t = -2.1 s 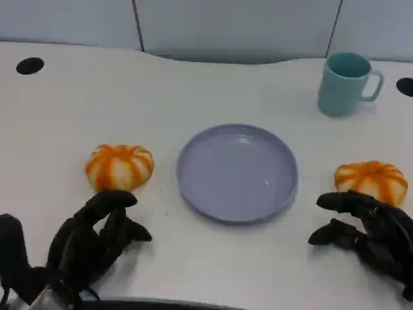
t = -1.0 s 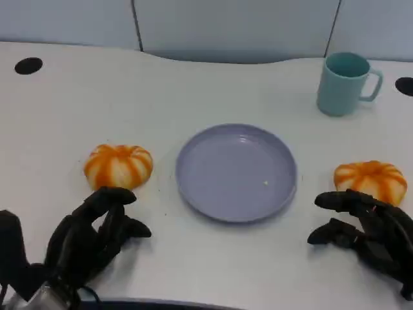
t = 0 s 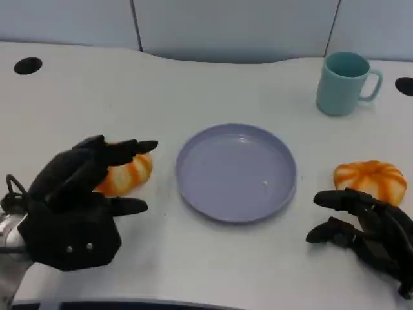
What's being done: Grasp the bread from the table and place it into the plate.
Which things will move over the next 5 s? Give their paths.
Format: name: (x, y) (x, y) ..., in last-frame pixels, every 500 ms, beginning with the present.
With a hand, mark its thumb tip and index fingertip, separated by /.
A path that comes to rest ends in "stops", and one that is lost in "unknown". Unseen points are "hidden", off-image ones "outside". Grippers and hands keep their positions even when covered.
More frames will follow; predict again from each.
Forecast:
left black robot hand: (146, 207)/(156, 144) (140, 192)/(153, 125) (131, 181)/(143, 119) (123, 174)/(133, 121) (119, 174)/(128, 130) (121, 181)/(131, 141) (123, 183)/(133, 146) (124, 185)/(134, 150) (125, 187)/(135, 155) (123, 188)/(134, 157) (121, 187)/(134, 157)

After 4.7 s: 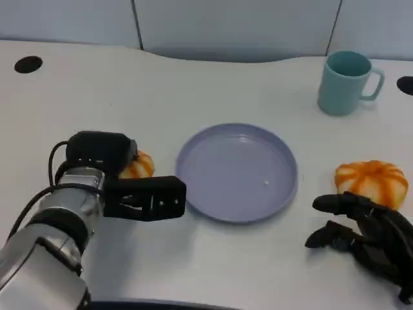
orange-striped round bread: (121, 172) (122, 169) (121, 146) (146, 129) (169, 123) (193, 133) (216, 143) (230, 152) (232, 166) (233, 173) (234, 174)
left black robot hand: (123, 189)/(134, 158) (119, 187)/(134, 157) (117, 166)/(131, 135) (136, 151)/(152, 119) (155, 145)/(175, 113) (177, 155)/(199, 122) (199, 164)/(224, 132) (212, 172)/(239, 140) (216, 180)/(242, 151) (217, 182)/(245, 146) (217, 178)/(246, 135)
right black robot hand: (307, 244)/(314, 204) (308, 245)/(315, 205) (307, 245)/(314, 205) (307, 245)/(313, 205) (305, 245)/(312, 205) (302, 244)/(310, 204) (299, 243)/(308, 204) (297, 244)/(306, 205) (296, 246)/(305, 206) stops

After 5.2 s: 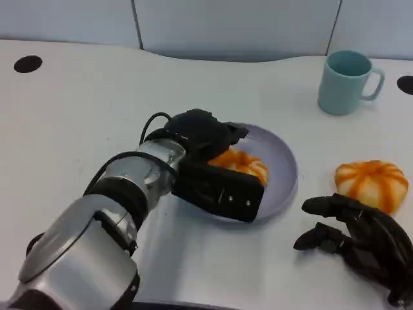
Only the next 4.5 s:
left black robot hand: (217, 177)/(246, 132) (218, 164)/(242, 104) (218, 155)/(227, 92) (200, 133)/(196, 90) (182, 151)/(165, 114) (167, 188)/(146, 148) (153, 213)/(135, 172) (144, 238)/(134, 193) (142, 246)/(135, 201) (146, 244)/(139, 200)
right black robot hand: (295, 247)/(303, 207) (295, 245)/(303, 205) (296, 245)/(304, 205) (297, 246)/(305, 205) (297, 247)/(305, 205) (298, 248)/(305, 206) (298, 248)/(305, 207) (298, 249)/(305, 207) (304, 249)/(310, 208) (309, 244)/(317, 204)

